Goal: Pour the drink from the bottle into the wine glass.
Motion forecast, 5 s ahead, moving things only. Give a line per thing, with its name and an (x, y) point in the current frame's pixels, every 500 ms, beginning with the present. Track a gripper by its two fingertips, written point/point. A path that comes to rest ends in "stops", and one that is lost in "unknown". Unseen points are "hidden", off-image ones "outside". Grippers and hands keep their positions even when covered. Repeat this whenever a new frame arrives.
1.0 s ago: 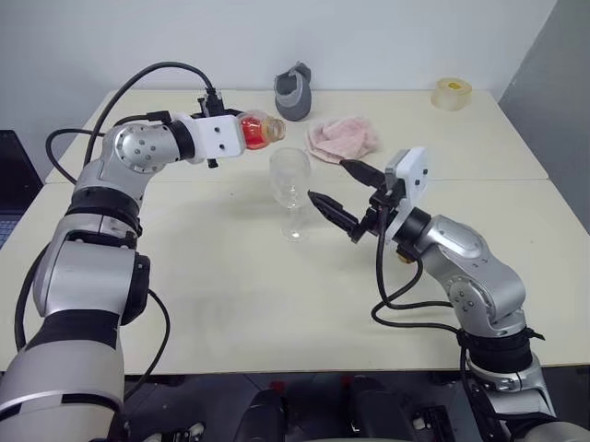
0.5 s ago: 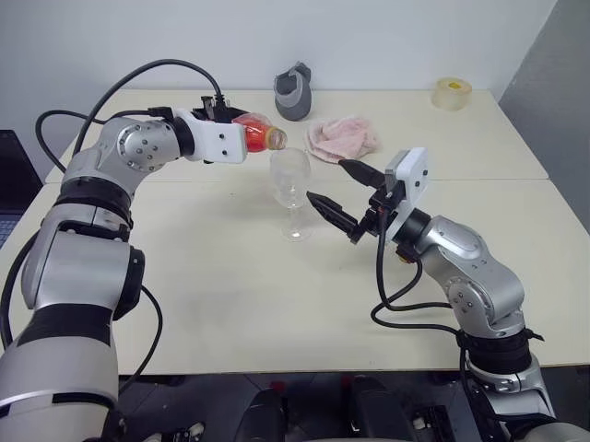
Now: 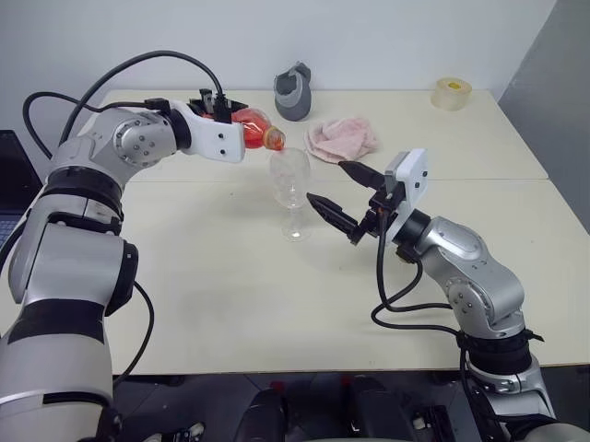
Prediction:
clear plastic bottle of red drink: (234, 123) (234, 125) (233, 122) (234, 118) (234, 113) (235, 113) (241, 115) (235, 124) (191, 155) (164, 194) (167, 192)
left gripper: (247, 106)/(229, 134) (248, 107)/(227, 135) (247, 105)/(226, 133) (246, 100)/(225, 128) (245, 95)/(224, 123) (246, 93)/(225, 123) (249, 95)/(233, 126) (234, 107)/(235, 136) (180, 148)/(200, 162) (145, 195)/(179, 196) (147, 191)/(192, 192)
right gripper: (338, 163)/(307, 193) (338, 164)/(307, 195) (338, 166)/(308, 196) (339, 169)/(308, 199) (339, 172)/(309, 202) (339, 172)/(309, 203) (339, 172)/(309, 203) (338, 178)/(310, 210) (336, 206)/(314, 245) (335, 229)/(317, 274) (336, 224)/(318, 267)

